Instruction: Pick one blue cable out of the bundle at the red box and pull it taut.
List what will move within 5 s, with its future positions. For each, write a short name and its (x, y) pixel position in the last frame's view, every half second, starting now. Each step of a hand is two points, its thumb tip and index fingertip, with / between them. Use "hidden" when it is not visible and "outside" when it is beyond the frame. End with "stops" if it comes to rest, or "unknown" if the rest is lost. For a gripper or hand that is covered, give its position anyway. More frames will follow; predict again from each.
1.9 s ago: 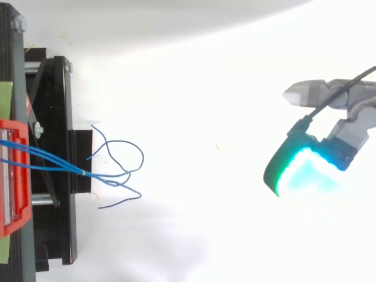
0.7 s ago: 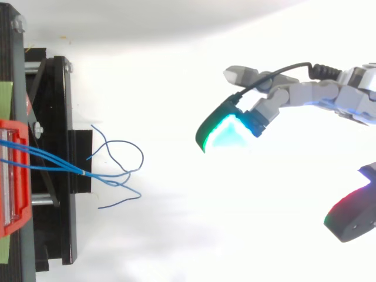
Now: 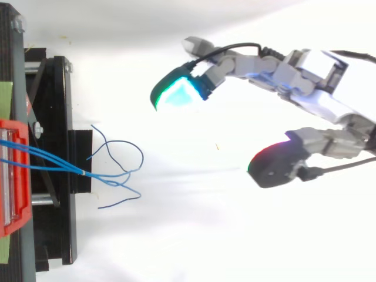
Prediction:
robot hand: (248, 169)/(159, 111) (132, 167)/(86, 137) (103, 186)/(67, 155) (84, 199)/(56, 169) (80, 206)/(55, 178) (75, 211)/(51, 189) (70, 217)/(48, 200) (78, 207)/(55, 189) (80, 201)/(60, 188) (79, 197)/(63, 190) (79, 195)/(65, 189)

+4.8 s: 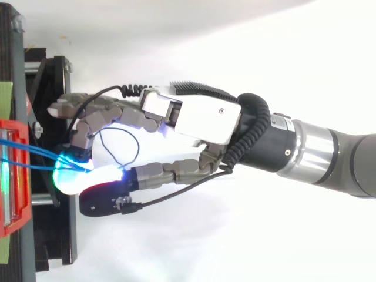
blue cable: (86, 168) (88, 168) (88, 169) (88, 171) (88, 172) (89, 176) (91, 182) (96, 185) (101, 186) stops
blue cable: (82, 169) (83, 169) (83, 170) (83, 172) (83, 173) (84, 177) (85, 182) (89, 185) (93, 185) stops
blue cable: (86, 170) (86, 170) (86, 171) (86, 173) (86, 175) (87, 179) (88, 186) (94, 192) (99, 195) stops
robot hand: (79, 195)/(65, 191) (80, 195)/(64, 185) (80, 196)/(65, 184) (80, 196)/(66, 185) (80, 196)/(68, 187) (81, 201)/(70, 190) (81, 209)/(70, 195) (96, 224)/(85, 203) (106, 230)/(95, 208) (106, 225)/(99, 210) (100, 215)/(99, 210)

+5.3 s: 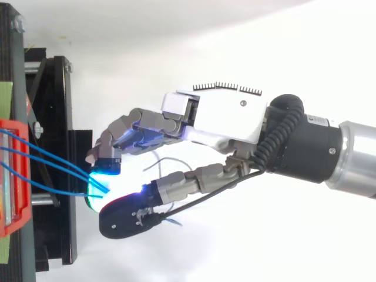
blue cable: (107, 187) (108, 178) (109, 178) (107, 176) (106, 175) (107, 174) (107, 176) (107, 178) (108, 179) stops
blue cable: (99, 187) (100, 180) (100, 180) (99, 179) (98, 177) (98, 173) (97, 176) (97, 178) (97, 181) (96, 184) (95, 191)
blue cable: (105, 197) (101, 210) (100, 211) (98, 211) (96, 211) (93, 214) stops
robot hand: (100, 216)/(100, 211) (114, 224)/(107, 208) (119, 234)/(107, 207) (108, 211)/(106, 207) (105, 206)/(106, 207) (95, 193)/(103, 207) (97, 199)/(103, 208) (97, 203)/(103, 208) (98, 207)/(103, 209) (100, 211)/(103, 209) (110, 224)/(99, 210)

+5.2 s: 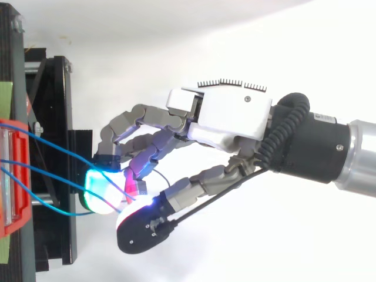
robot hand: (117, 233)/(96, 210) (105, 224)/(95, 211) (97, 202)/(96, 211) (96, 203)/(97, 211) (99, 211)/(98, 211) (104, 221)/(98, 211) (103, 222)/(99, 211) (100, 217)/(101, 211) (104, 226)/(100, 213) (101, 218)/(103, 212) (108, 230)/(101, 213)

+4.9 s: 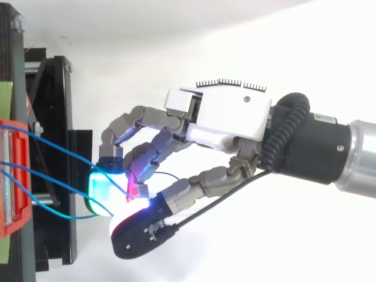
blue cable: (112, 181) (111, 173) (110, 168) (109, 163) (107, 157) (107, 150) (108, 147) (110, 146) (112, 149) (110, 143) (111, 146)
blue cable: (92, 199) (86, 203) (82, 202) (79, 200) (76, 198) stops
blue cable: (87, 217) (83, 217) (81, 217) (78, 218) (76, 219) stops
robot hand: (111, 238)/(101, 213) (94, 199)/(102, 212) (91, 195)/(100, 206) (89, 191)/(99, 200) (86, 188)/(97, 192) (85, 184)/(96, 182) (85, 177)/(99, 181) (82, 170)/(100, 180) (90, 192)/(101, 180) (79, 155)/(100, 178) (81, 164)/(101, 179)

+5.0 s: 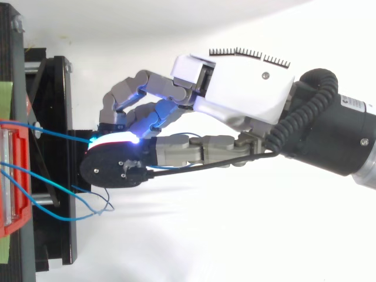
blue cable: (111, 146) (112, 152) (112, 155) (112, 157) (111, 165) (110, 173) (107, 169) (106, 168) (107, 168) stops
robot hand: (81, 164)/(101, 179) (96, 201)/(102, 179) (89, 187)/(102, 179) (83, 173)/(101, 179) (91, 188)/(100, 179) (99, 203)/(100, 179) (94, 195)/(98, 177) (91, 192)/(97, 177) (90, 194)/(97, 180) (90, 197)/(98, 182) (92, 197)/(99, 183)

